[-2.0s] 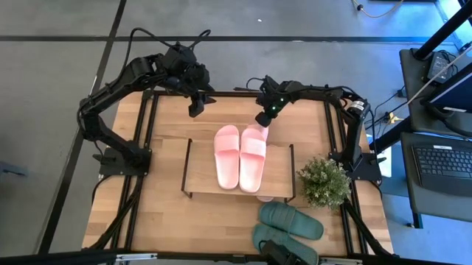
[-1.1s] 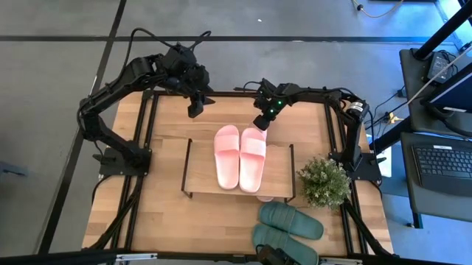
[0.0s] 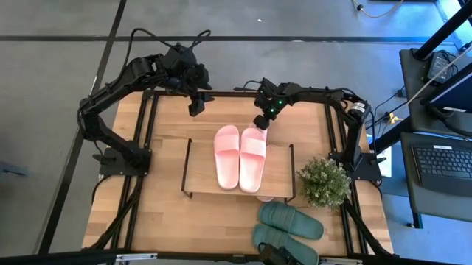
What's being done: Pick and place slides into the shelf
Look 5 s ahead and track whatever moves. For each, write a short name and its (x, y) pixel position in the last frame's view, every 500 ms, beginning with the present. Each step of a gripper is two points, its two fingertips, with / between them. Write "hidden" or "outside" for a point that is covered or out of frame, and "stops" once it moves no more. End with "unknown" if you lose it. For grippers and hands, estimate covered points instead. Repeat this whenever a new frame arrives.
robot's left gripper: (212, 90)/(213, 99) (212, 90)/(213, 99) (209, 85)/(212, 95) (209, 85)/(212, 95) (209, 85)/(212, 95) (209, 85)/(212, 95) (209, 85)/(212, 95) (209, 86)/(212, 95) (208, 88)/(211, 97) (208, 80)/(210, 89) (198, 100)/(198, 108)
robot's right gripper: (256, 127)/(261, 122) (260, 116)/(266, 110) (258, 110)/(266, 108) (257, 113)/(266, 115) (253, 120)/(263, 122) (250, 125)/(260, 127) (248, 132)/(257, 134) (250, 130)/(259, 132) (247, 111)/(256, 112) (255, 70)/(267, 69) (268, 66)/(281, 64)

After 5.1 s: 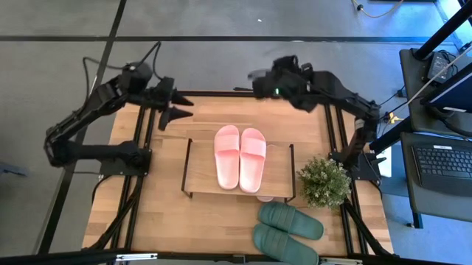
robot's left gripper: (194, 104)/(193, 113) (175, 117)/(173, 126) (174, 120)/(172, 130) (170, 139)/(162, 149) (174, 140)/(166, 150) (175, 138)/(168, 148) (175, 138)/(168, 148) (175, 138)/(168, 148) (175, 138)/(168, 148) (173, 142)/(165, 152) (174, 143)/(166, 152)
robot's right gripper: (266, 73)/(279, 68) (255, 143)/(263, 130) (265, 209)/(272, 197) (263, 221)/(270, 208) (279, 242)/(290, 236) (278, 242)/(290, 238) (276, 241)/(287, 235) (277, 247)/(287, 242) outside outside outside

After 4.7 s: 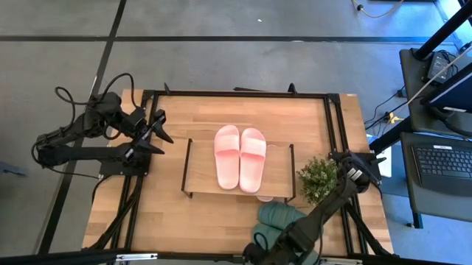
green slide sandal: (291, 220) (291, 220) (291, 220) (291, 220) (291, 220) (291, 220) (290, 220) (289, 220) (299, 233) (302, 234) (288, 210)
robot's right gripper: outside outside/(270, 260) (280, 242)/(289, 239) (285, 228)/(294, 226) (284, 222)/(293, 221) (279, 225)/(288, 223) (278, 227)/(285, 225) (280, 227)/(281, 227) (291, 232)/(292, 232) (296, 242)/(297, 242) (281, 229)/(282, 228)

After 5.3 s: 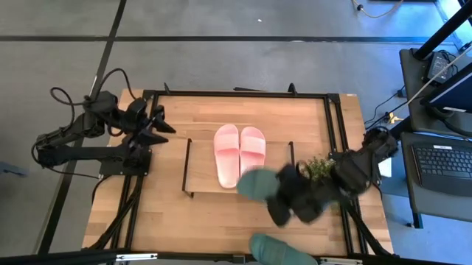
green slide sandal: (273, 190) (246, 130) (243, 127) (242, 127) (237, 126) (230, 124) (226, 124) (226, 125) (226, 125) (226, 126) (228, 129)
robot's left gripper: (176, 133)/(170, 141) (192, 118)/(188, 124) (201, 109)/(200, 115) (201, 110)/(200, 118) (202, 109)/(200, 120) (205, 107)/(203, 118) (212, 109)/(211, 117) (212, 110)/(211, 117) (212, 111)/(211, 117) stops
robot's right gripper: (266, 200)/(267, 200) (239, 140)/(240, 140) (235, 136)/(236, 136) (235, 136)/(235, 135) (230, 134)/(230, 133) (222, 133)/(222, 132) (217, 134)/(218, 134) (217, 135)/(218, 134) (218, 134)/(218, 134) (217, 136)/(219, 133) (215, 142)/(222, 133)

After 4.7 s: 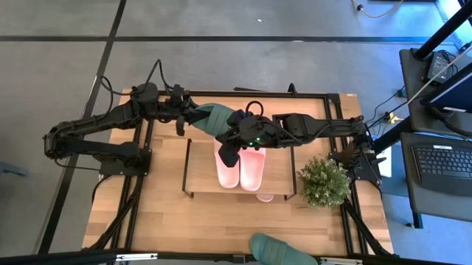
green slide sandal: (226, 127) (229, 131) (228, 113) (224, 99) (214, 101) (211, 112) (214, 125) (220, 138) (224, 148) (227, 151) (228, 152)
robot's left gripper: (212, 113)/(212, 114) (212, 116)/(211, 117) (210, 105)/(210, 106) (210, 81)/(210, 82) (206, 79)/(207, 79) (207, 94)/(207, 95) (215, 108)/(215, 109) (223, 120)/(223, 120) (229, 130)/(229, 130) (234, 135)/(234, 136) (234, 134)/(234, 136)
robot's right gripper: (216, 137)/(218, 134) (221, 143)/(228, 130) (257, 125)/(265, 111) (274, 128)/(281, 113) (285, 121)/(293, 107) (284, 121)/(293, 107) (284, 120)/(293, 108) (282, 121)/(291, 109) (280, 122)/(290, 110) stops

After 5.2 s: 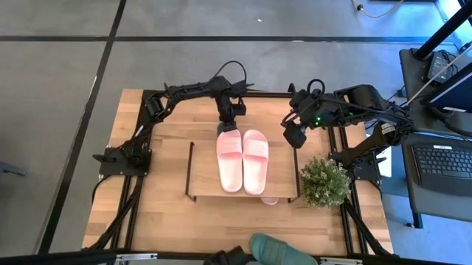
robot's left gripper: (232, 132)/(233, 134) (233, 131)/(233, 135) (232, 130)/(234, 137) (231, 125)/(232, 133) (228, 116)/(230, 124) (230, 99)/(233, 107) (227, 93)/(230, 102) (224, 100)/(228, 109) (225, 112)/(227, 121) (228, 122)/(230, 131) (228, 128)/(231, 137)

